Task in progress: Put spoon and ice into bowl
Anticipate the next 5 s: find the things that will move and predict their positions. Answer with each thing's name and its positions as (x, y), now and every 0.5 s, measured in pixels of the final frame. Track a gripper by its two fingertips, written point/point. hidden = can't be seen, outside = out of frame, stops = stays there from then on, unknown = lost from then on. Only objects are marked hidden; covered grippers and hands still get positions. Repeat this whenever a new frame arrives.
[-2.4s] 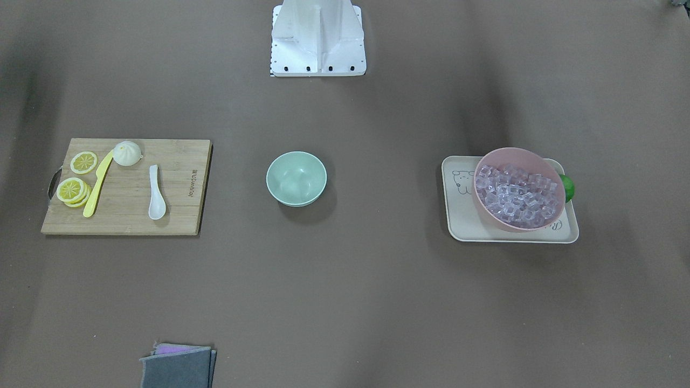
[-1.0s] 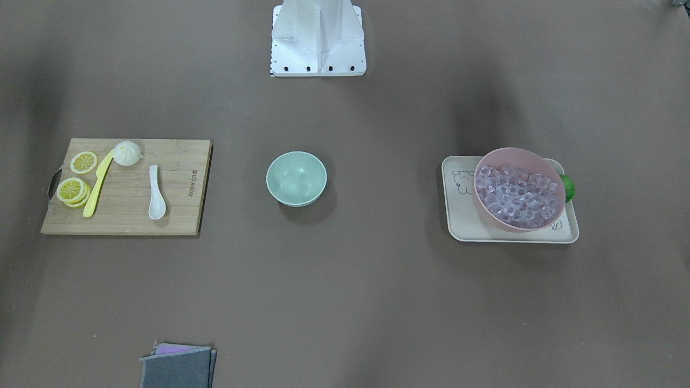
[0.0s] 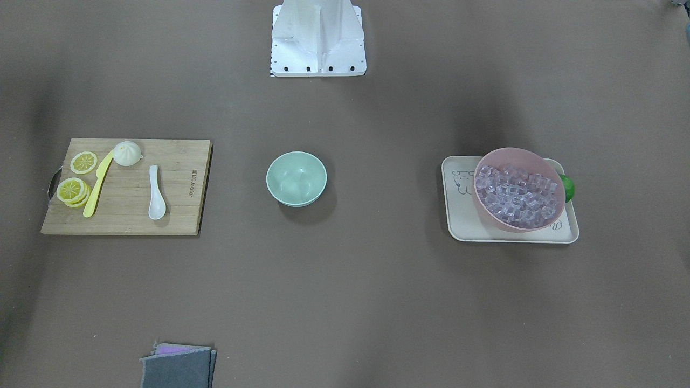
robot's left gripper: outside (664, 177)/(622, 160) (591, 175)/(553, 159) (550, 184)/(513, 170) (543, 196)/(516, 187) (545, 201)/(518, 193) (543, 203)/(516, 196) (538, 203)/(512, 196) (535, 202)/(512, 195) (527, 201)/(517, 198) (522, 197)/(514, 194)
robot's right gripper: outside outside (57, 170)/(6, 174) (67, 169)/(17, 173) stops

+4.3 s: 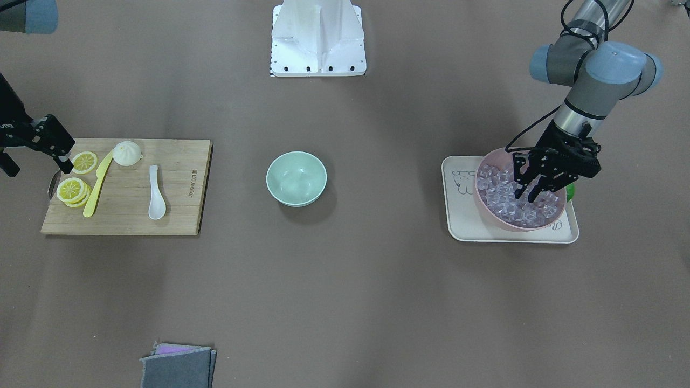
clear ice cube: (524, 199) (519, 196) (513, 193) (481, 192) (449, 190) (376, 178) (336, 176) (310, 178) (306, 185) (303, 191) (302, 192)
pink bowl of ice: (521, 189) (515, 189) (510, 190) (508, 190) stops
robot's left gripper: (532, 202)/(513, 196) (525, 200)/(516, 197) (517, 193)/(508, 190) (504, 193)/(495, 190) (467, 194)/(459, 191) (381, 177)/(373, 173) (323, 176)/(315, 172) (316, 178)/(307, 175) (344, 172)/(308, 157) (467, 175)/(428, 158) (643, 193)/(597, 174)
robot's right gripper: (68, 171)/(18, 174) (69, 171)/(18, 174) (69, 171)/(19, 174) (69, 171)/(19, 174) (70, 171)/(20, 174) (70, 171)/(20, 174) (70, 171)/(20, 174) (73, 171)/(23, 174) (75, 171)/(26, 174) (99, 171)/(50, 176) (140, 167)/(93, 173)

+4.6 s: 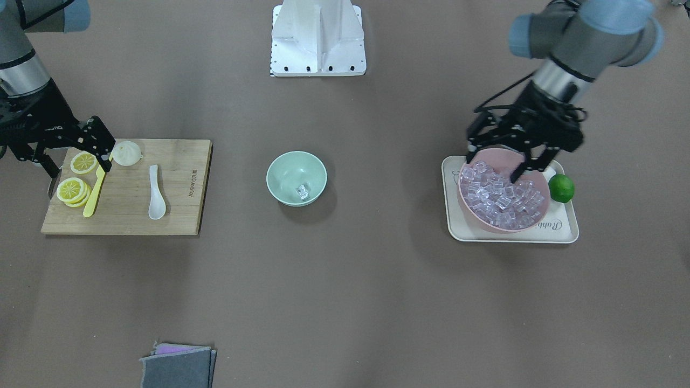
white ceramic spoon: (156, 195) (158, 195) (160, 194) (161, 194) (159, 195) (158, 195) (158, 194) (175, 188) (219, 174) (262, 159) (286, 154)
robot's left gripper: (507, 181)/(467, 163) (656, 194)/(610, 175) (670, 194)/(623, 175) stops
robot's right gripper: (107, 170)/(58, 175) (150, 166)/(104, 172) (179, 174)/(143, 179) (173, 187)/(146, 193) (166, 186)/(141, 191) (164, 186)/(142, 190) (166, 184)/(151, 187) (167, 183)/(160, 184) (200, 177)/(193, 178) (268, 152)/(261, 154) (285, 144)/(278, 146)

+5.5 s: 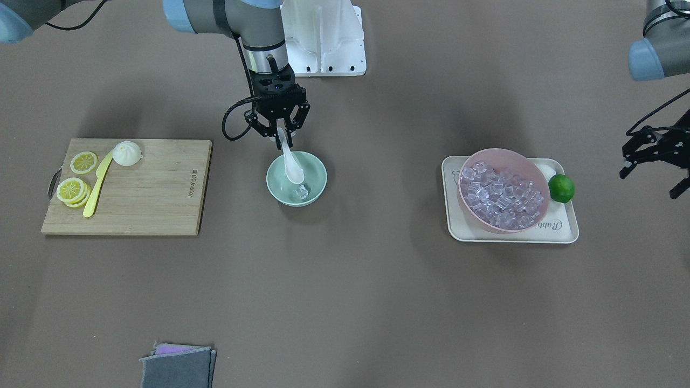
robot's left gripper: (669, 196)/(623, 178) (670, 196)/(623, 177) (673, 196)/(628, 179) outside/(648, 168) outside outside outside stops
robot's right gripper: (289, 147)/(279, 149) (299, 145)/(264, 151) (267, 166)/(222, 173) (184, 188)/(131, 198) (37, 193)/outside outside outside outside outside outside outside

